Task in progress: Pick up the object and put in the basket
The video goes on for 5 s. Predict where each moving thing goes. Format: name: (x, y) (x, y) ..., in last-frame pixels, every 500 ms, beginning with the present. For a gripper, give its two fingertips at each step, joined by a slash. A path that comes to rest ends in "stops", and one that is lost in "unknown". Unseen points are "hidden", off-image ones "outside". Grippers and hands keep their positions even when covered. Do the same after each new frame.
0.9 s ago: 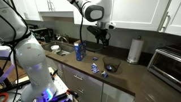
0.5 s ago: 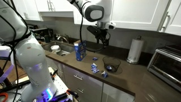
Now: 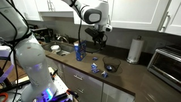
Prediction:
blue and white snack packet: (94, 66) (94, 66) (94, 66) (94, 66) (94, 66) (93, 66) (93, 66) (93, 65) (98, 61) (102, 58) (106, 60)
gripper: (101, 50)/(95, 46) (97, 55)/(91, 51) (99, 59)/(93, 56) (99, 61)/(94, 58) (98, 65)/(92, 61) (95, 67)/(90, 63) (93, 67)/(90, 65) (92, 66)/(91, 65) (99, 62)/(98, 62) (102, 59)/(101, 59) (109, 59)/(107, 59)

